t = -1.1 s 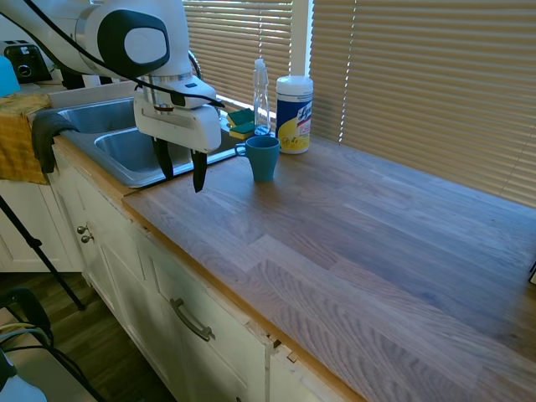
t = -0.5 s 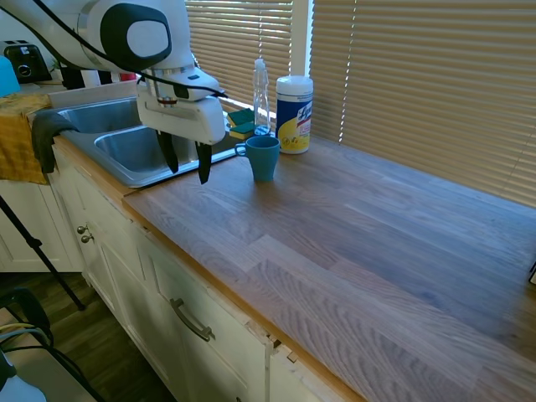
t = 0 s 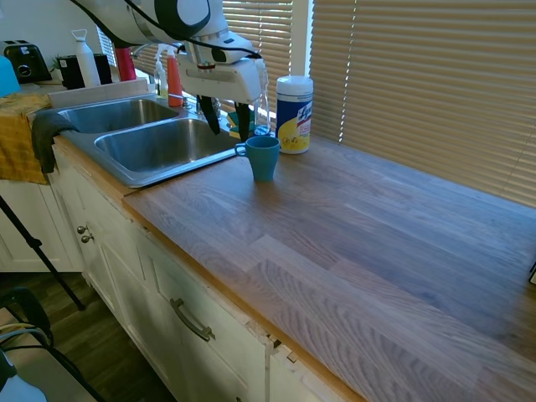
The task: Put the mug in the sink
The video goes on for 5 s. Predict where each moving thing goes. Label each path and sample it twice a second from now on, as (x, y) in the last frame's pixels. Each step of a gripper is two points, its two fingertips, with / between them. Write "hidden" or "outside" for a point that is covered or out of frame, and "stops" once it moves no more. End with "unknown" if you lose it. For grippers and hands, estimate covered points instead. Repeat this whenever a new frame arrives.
teal mug: (260, 157) (260, 157) (260, 157) (260, 157) (260, 156) (260, 154) (244, 137) (216, 112) (197, 118) (190, 139) hidden
gripper: (244, 139)/(218, 132) (261, 132)/(238, 125) (265, 151)/(244, 144) (263, 156)/(244, 149) (261, 155)/(249, 150) (257, 152)/(254, 151) (249, 138)/(249, 138) (202, 107)/(202, 106) (189, 113)/(189, 113) (185, 147)/(185, 147) (190, 175)/(189, 175)

